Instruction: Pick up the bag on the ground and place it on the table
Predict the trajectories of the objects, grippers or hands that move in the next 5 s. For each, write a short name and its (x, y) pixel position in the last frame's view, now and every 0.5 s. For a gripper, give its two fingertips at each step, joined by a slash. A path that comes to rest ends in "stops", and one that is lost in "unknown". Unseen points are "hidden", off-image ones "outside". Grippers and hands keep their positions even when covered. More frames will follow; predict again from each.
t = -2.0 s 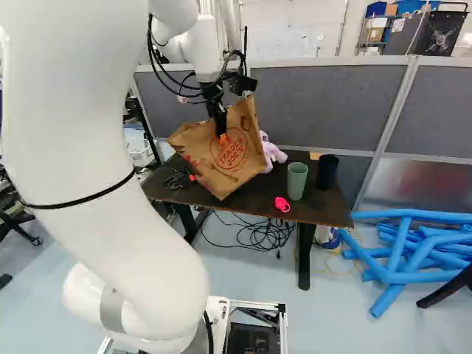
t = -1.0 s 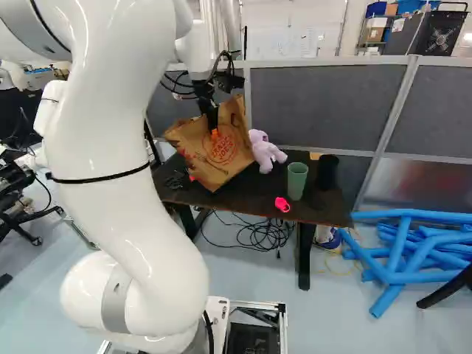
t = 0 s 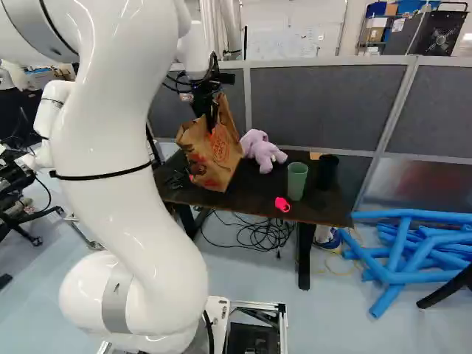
brown paper bag: (211, 145) (214, 147) (218, 150) (219, 150) (221, 153) (223, 156) stops
black gripper with orange fingertips: (210, 139)/(213, 140) (213, 137)/(216, 138) (215, 135)/(218, 135) (216, 134)/(219, 134) (218, 136)/(221, 136) (220, 138)/(224, 138) (221, 141)/(225, 141) (214, 146)/(232, 144) (206, 144)/(236, 141) (202, 139)/(234, 135) (196, 138)/(230, 133)

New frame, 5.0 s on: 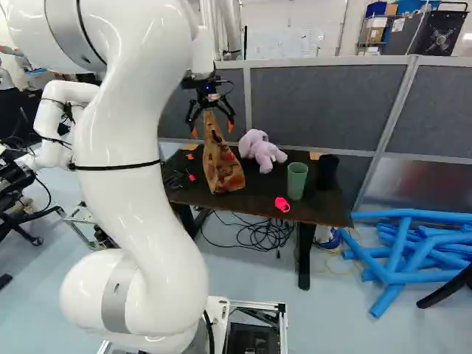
brown paper bag: (223, 159) (223, 159) (223, 159) (226, 153) (231, 144) (236, 136) (240, 131) (243, 128) stops

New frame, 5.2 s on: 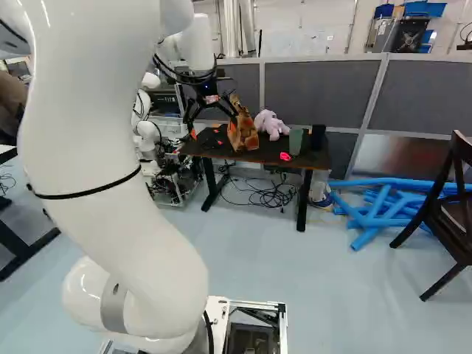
black gripper with orange fingertips: (195, 140)/(235, 131) (198, 145)/(237, 135) (200, 150)/(238, 141) (201, 154)/(237, 148) (199, 155)/(232, 152) (196, 156)/(227, 154) (192, 156)/(221, 156) (187, 156)/(215, 156) (184, 156)/(212, 156) stops

